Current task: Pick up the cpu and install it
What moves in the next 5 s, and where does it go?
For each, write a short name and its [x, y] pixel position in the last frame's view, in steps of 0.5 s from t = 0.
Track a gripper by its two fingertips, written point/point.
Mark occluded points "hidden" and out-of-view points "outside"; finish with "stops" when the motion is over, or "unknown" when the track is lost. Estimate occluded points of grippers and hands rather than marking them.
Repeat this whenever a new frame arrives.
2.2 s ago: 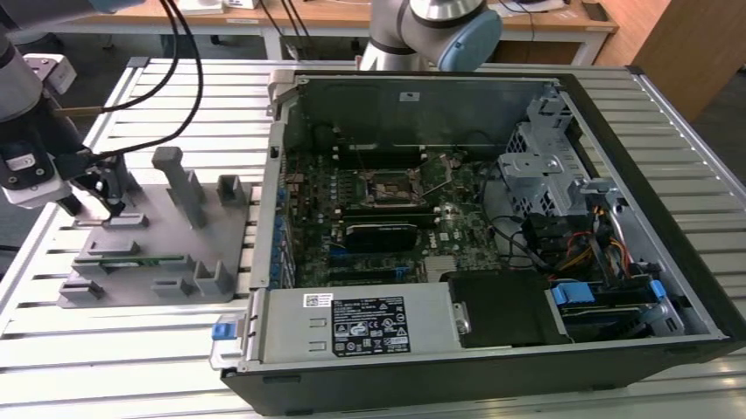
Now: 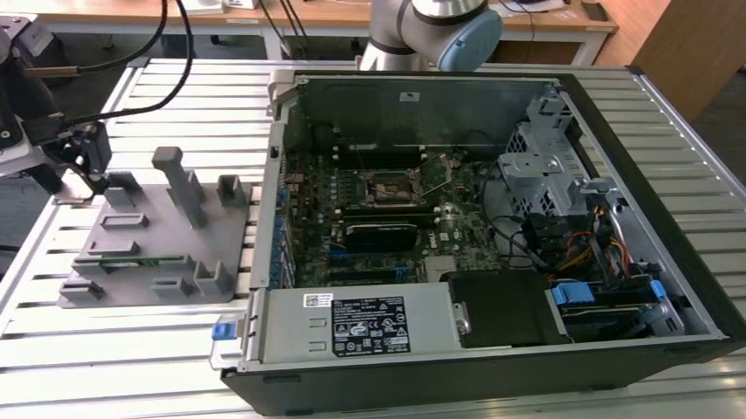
silver square CPU: [73, 190] [66, 180] [59, 170] [52, 161] [45, 151] [38, 141] [31, 130] [25, 118] [29, 112] [36, 107] [42, 104]
gripper: [104, 194]/[66, 194] [99, 187]/[60, 187] [93, 180]/[54, 179] [87, 171]/[47, 170] [82, 162]/[41, 162] [75, 152]/[33, 151] [70, 140]/[26, 139] [66, 127]/[22, 126] [63, 115]/[19, 114] [67, 114]/[23, 113] [83, 113]/[40, 112]

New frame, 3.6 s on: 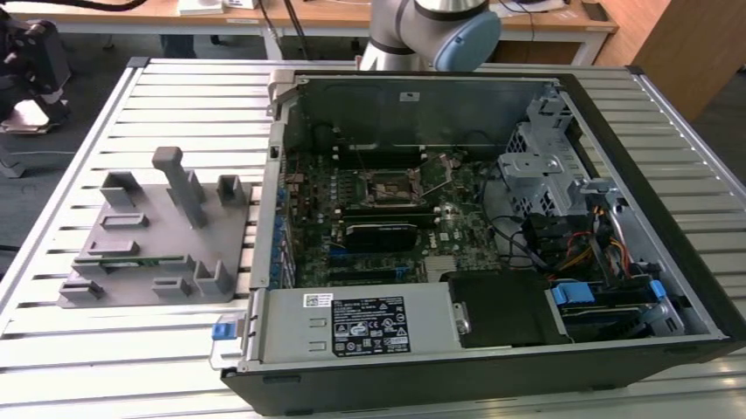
silver square CPU: [23, 115] [30, 111] [38, 106] [46, 104] [66, 104] [85, 103] [102, 102] [118, 102] [133, 102] [146, 101] [157, 101]
gripper: [65, 124]/[21, 123] [63, 114]/[19, 113] [70, 114]/[26, 113] [87, 113]/[43, 112] [102, 113]/[59, 112] [120, 113]/[77, 112] [136, 113]/[94, 112] [151, 112]/[109, 111] [165, 112]/[122, 111] [177, 111]/[135, 110] [189, 111]/[147, 110]

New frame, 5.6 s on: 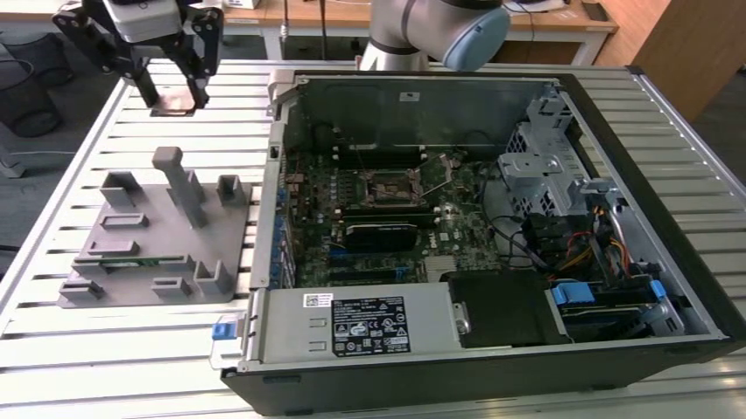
silver square CPU: [174, 101] [188, 101] [202, 100] [216, 100] [238, 100] [261, 100] [280, 100] [297, 101] [314, 101] [330, 101] [347, 101]
gripper: [205, 111]/[164, 110] [218, 110]/[177, 109] [231, 110]/[191, 109] [243, 110]/[203, 109] [270, 110]/[230, 109] [287, 110]/[247, 109] [303, 110]/[264, 109] [320, 110]/[281, 110] [336, 111]/[297, 110] [351, 111]/[313, 110] [366, 111]/[328, 110]

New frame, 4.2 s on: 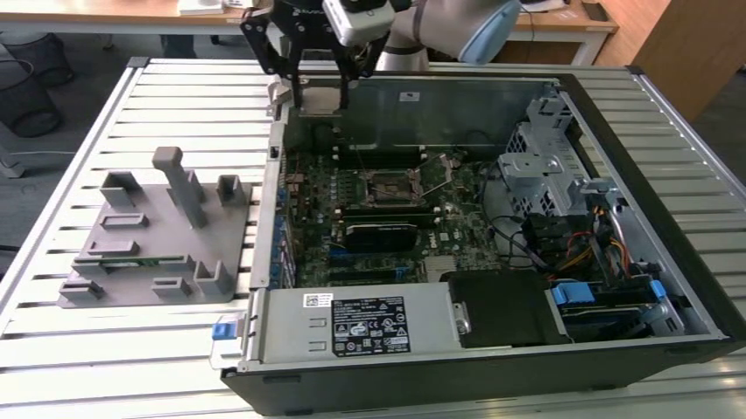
silver square CPU: [321, 101] [337, 101] [353, 101] [369, 101] [386, 101] [400, 100] [403, 97] [407, 93] [421, 94] [435, 95] [438, 96]
gripper: [342, 111]/[303, 110] [357, 111]/[319, 110] [372, 111]/[335, 110] [387, 111]/[350, 110] [403, 111]/[366, 110] [417, 110]/[380, 109] [420, 105]/[384, 104] [421, 103]/[385, 102] [435, 104]/[400, 103] [451, 105]/[416, 105] [453, 105]/[418, 105]

